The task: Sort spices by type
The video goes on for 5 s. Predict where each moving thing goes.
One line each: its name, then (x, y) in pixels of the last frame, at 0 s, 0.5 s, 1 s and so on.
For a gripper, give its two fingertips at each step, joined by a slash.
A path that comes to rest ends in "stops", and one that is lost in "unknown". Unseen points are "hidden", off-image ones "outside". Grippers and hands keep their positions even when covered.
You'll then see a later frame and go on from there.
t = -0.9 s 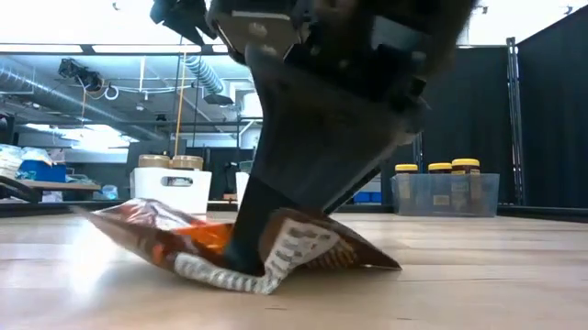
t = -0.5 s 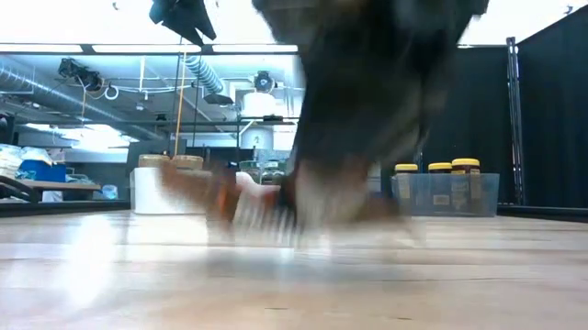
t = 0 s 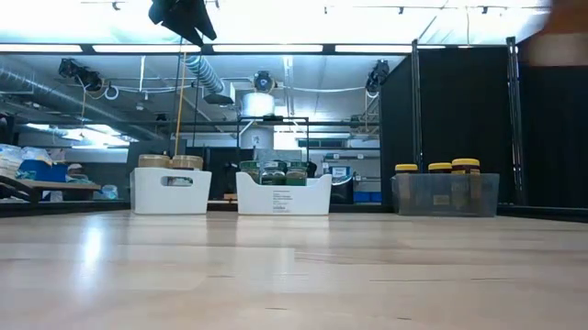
left gripper: (204, 47)/(216, 39) (204, 47)/(217, 39) (205, 45)/(219, 37) outside outside outside outside outside outside outside (120, 15)/(69, 0)
right gripper: outside outside outside outside outside outside outside outside (526, 50)/(583, 27) (502, 50)/(557, 18) (502, 50)/(557, 17)

